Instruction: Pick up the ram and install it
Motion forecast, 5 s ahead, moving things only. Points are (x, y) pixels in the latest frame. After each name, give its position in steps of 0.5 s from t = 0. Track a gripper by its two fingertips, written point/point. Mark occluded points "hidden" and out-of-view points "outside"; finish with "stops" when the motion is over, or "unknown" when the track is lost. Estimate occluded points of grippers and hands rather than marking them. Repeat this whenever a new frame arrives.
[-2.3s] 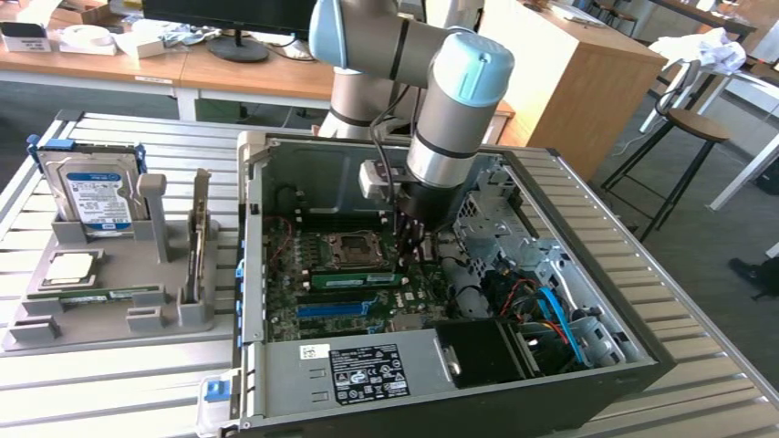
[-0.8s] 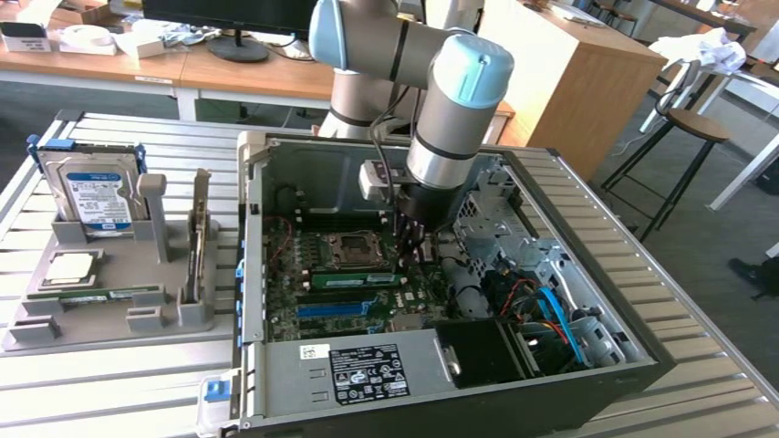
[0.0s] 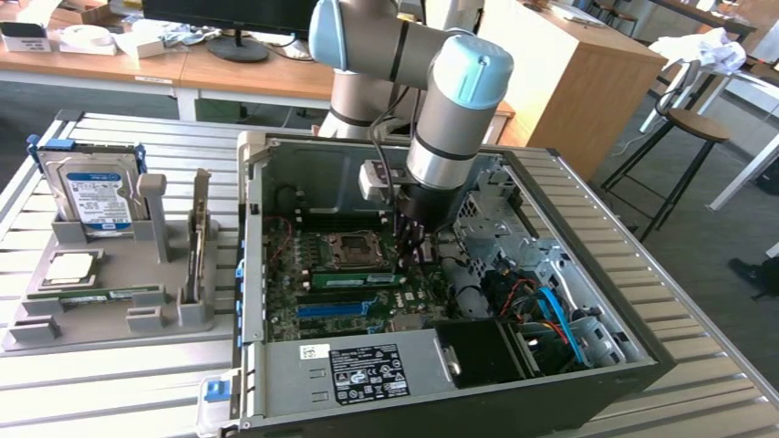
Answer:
gripper: (397, 271)/(397, 271) (397, 271)/(397, 271) (397, 271)/(397, 271) (397, 271)/(397, 271) (399, 267)/(399, 267) (400, 264)/(400, 264) (401, 261)/(401, 261) (402, 257)/(402, 258) (403, 257)/(403, 257) (400, 257)/(400, 257) (389, 257)/(389, 257)

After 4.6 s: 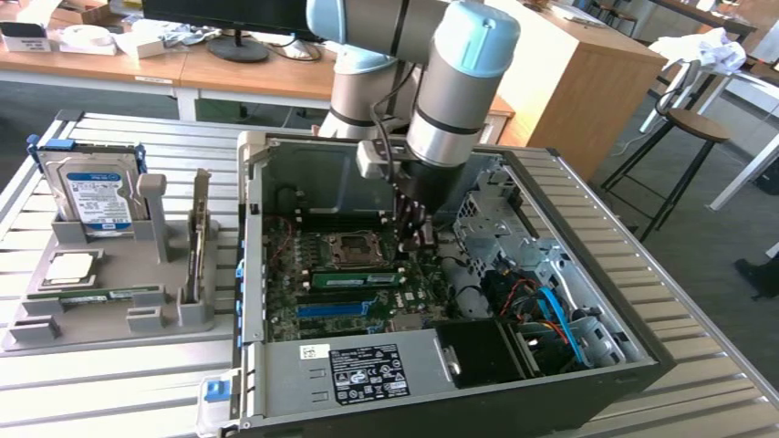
gripper: (398, 257)/(398, 257) (387, 257)/(387, 257) (377, 257)/(377, 257) (367, 258)/(367, 258) (357, 258)/(357, 258) (348, 258)/(348, 258) (340, 259)/(340, 259) (340, 259)/(340, 259) (340, 261)/(340, 261) stops

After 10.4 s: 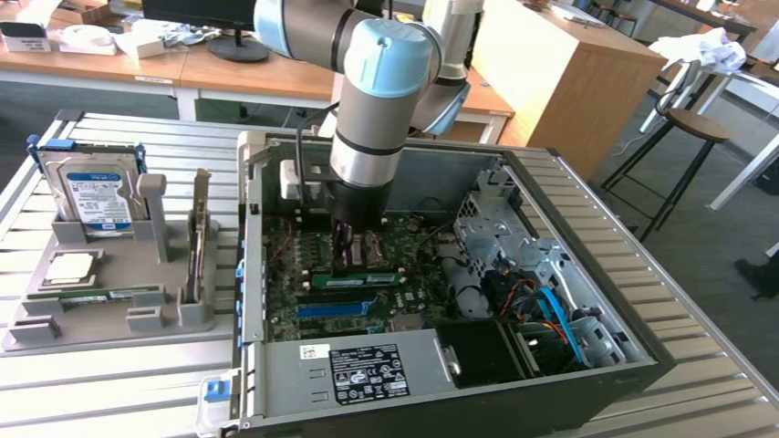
gripper: (338, 274)/(338, 274) (338, 274)/(338, 274) (337, 274)/(337, 275) (337, 275)/(337, 275) (337, 275)/(337, 275) (337, 276)/(337, 276) (337, 276)/(337, 276) (338, 274)/(338, 274) (339, 269)/(339, 269) (340, 263)/(340, 263) (341, 258)/(341, 258)

